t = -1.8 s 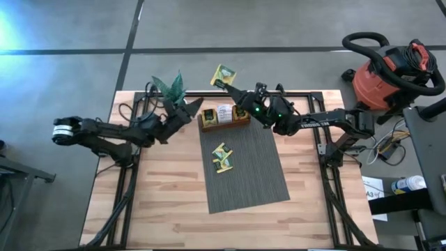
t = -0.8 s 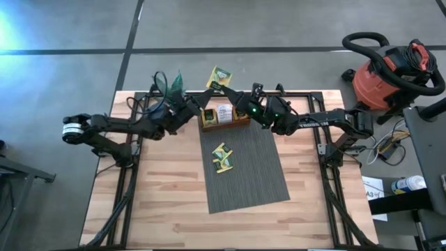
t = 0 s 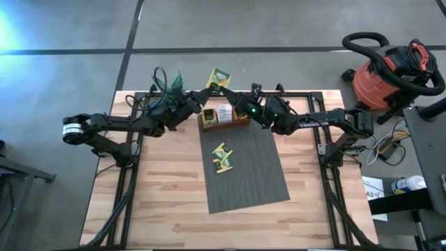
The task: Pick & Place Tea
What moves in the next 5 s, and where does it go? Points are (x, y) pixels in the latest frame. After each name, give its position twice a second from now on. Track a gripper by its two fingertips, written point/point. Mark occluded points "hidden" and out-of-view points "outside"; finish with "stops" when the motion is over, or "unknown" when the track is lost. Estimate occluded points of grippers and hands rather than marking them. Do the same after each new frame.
yellow-green tea packet: (218, 80) (214, 81) (212, 107) (214, 125) (218, 127) (220, 128) (222, 129) (222, 129) (219, 125) (208, 121) (205, 117)
robot's left gripper: (213, 86)/(213, 86) (208, 85)/(208, 85) (201, 116)/(201, 116) (212, 123)/(212, 123) (219, 123)/(219, 123) (218, 126)/(218, 126) (220, 126)/(220, 126) (220, 125)/(220, 126) (212, 117)/(214, 123) (197, 118)/(199, 122) (189, 117)/(191, 121)
robot's right gripper: (221, 88)/(221, 88) (219, 103)/(219, 102) (230, 117)/(231, 113) (223, 127)/(223, 123) (221, 126)/(221, 122) (222, 126)/(222, 121) (223, 127)/(222, 124) (225, 126)/(225, 126) (224, 124)/(224, 124) (213, 118)/(213, 118) (207, 113)/(207, 113)

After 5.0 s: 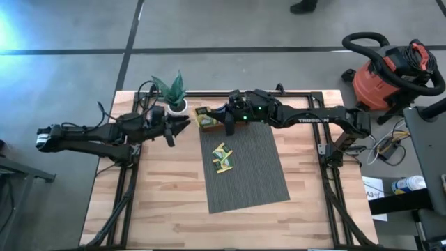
robot's left gripper: (189, 117)/(191, 121) (197, 116)/(199, 120) (199, 119)/(199, 120) (201, 119)/(201, 119) (198, 121)/(198, 121) (198, 124)/(198, 124) (206, 125)/(206, 125) (206, 122)/(206, 122) stops
robot's right gripper: (207, 113)/(207, 113) (207, 114)/(207, 114) (207, 114)/(207, 114) (207, 116)/(207, 116) (212, 124)/(212, 121) (219, 119)/(220, 113) (221, 117)/(220, 111) (219, 115)/(218, 109) (217, 116)/(216, 110) (216, 116)/(215, 113) (213, 115)/(213, 115)

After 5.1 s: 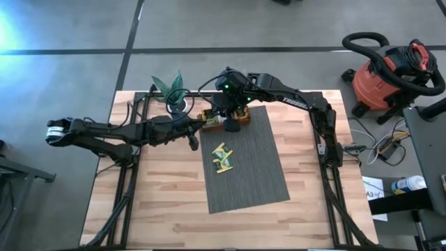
yellow-green tea packet: (212, 121) (207, 126) (203, 141) (203, 141) (204, 142) (207, 145) (208, 146) (204, 149) (206, 152) (210, 155) (211, 157)
yellow-green tea packet: (222, 152) (222, 152) (222, 152) (222, 152) (222, 152) (222, 152) (222, 153) (218, 155) (222, 158) (225, 161) (224, 166)
yellow-green tea packet: (222, 165) (222, 165) (222, 165) (222, 165) (222, 165) (222, 165) (222, 165) (218, 167) (215, 166) (215, 169) (212, 172)
grey placemat: (243, 160) (243, 160) (243, 160) (243, 160) (243, 160) (243, 160) (242, 160) (238, 162) (237, 163) (235, 167) (231, 173)
robot's left gripper: (206, 121)/(206, 121) (200, 118)/(202, 121) (189, 131)/(193, 134) (194, 134)/(197, 138) (196, 140)/(198, 144) (201, 145)/(203, 148) (202, 145)/(205, 148) (203, 144)/(206, 146) (200, 150)/(202, 152) (200, 151)/(203, 154) (204, 149)/(207, 151)
robot's right gripper: (213, 115)/(213, 115) (214, 114)/(214, 114) (216, 122)/(216, 122) (221, 137)/(221, 137) (215, 140)/(215, 140) (215, 145)/(216, 143) (217, 144)/(220, 141) (213, 148)/(215, 146) (211, 146)/(214, 144) (215, 154)/(218, 151) (210, 155)/(213, 153)

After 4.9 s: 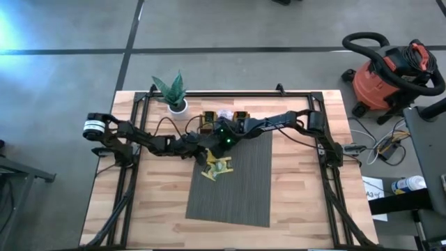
yellow-green tea packet: (211, 157) (210, 156) (208, 151) (203, 130) (202, 125) (202, 125) (200, 124) (201, 125) (201, 126) (203, 129) (205, 133)
robot's left gripper: (204, 149)/(206, 151) (204, 149)/(207, 151) (205, 146)/(208, 149) (197, 142)/(199, 146) (197, 133)/(200, 137) (197, 131)/(200, 135) (197, 128)/(200, 132) (198, 124)/(201, 128) (199, 125)/(200, 126) (195, 127)/(195, 128) (203, 135)/(203, 135)
robot's right gripper: (212, 155)/(215, 153) (211, 154)/(212, 153) (211, 150)/(211, 150) (206, 124)/(206, 124) (206, 122)/(206, 122) (205, 124)/(205, 124) (204, 123)/(204, 123) (203, 124)/(203, 124) (204, 124)/(204, 124) (208, 126)/(211, 126) (221, 137)/(220, 131)

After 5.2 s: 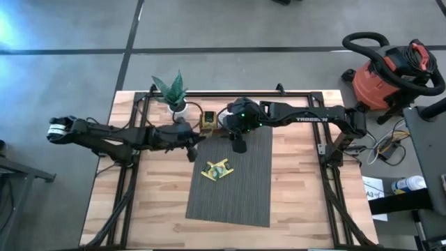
yellow-green tea packet: (206, 134) (211, 137) (215, 132) (216, 132) (216, 131) (213, 128) (210, 123) (209, 122) (208, 122) (210, 123) (212, 123)
robot's left gripper: (205, 136)/(206, 136) (209, 141)/(209, 142) (215, 136)/(215, 137) (216, 134)/(216, 135) (216, 134)/(216, 134) (214, 131)/(215, 135) (195, 124)/(198, 128) (181, 121)/(184, 124) stops
robot's right gripper: (221, 137)/(220, 131) (218, 132)/(217, 125) (219, 134)/(218, 128) (219, 134)/(218, 129) (218, 131)/(218, 131) (218, 130)/(218, 130) (214, 124)/(214, 124) (208, 119)/(208, 118) (210, 121)/(210, 121) (211, 122)/(211, 122) (213, 124)/(213, 123)

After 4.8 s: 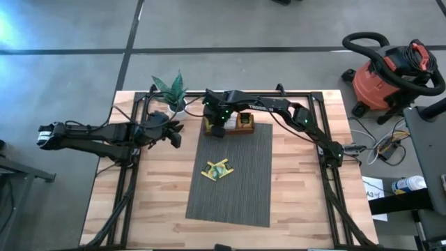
robot's left gripper: (180, 122)/(183, 125) (180, 122)/(183, 125) (180, 123)/(184, 126) (183, 127)/(186, 130) (187, 133)/(190, 136) (187, 135)/(190, 138) (187, 141)/(189, 144) (195, 162)/(197, 166) (201, 170)/(203, 175) (210, 170)/(211, 175) (215, 164)/(216, 169)
robot's right gripper: (214, 124)/(214, 124) (214, 126)/(215, 122) (213, 121)/(214, 115) (211, 120)/(212, 114) (208, 123)/(208, 117) (210, 121)/(210, 115) (226, 137)/(227, 132) (231, 159)/(232, 154) (230, 175)/(231, 170) stops

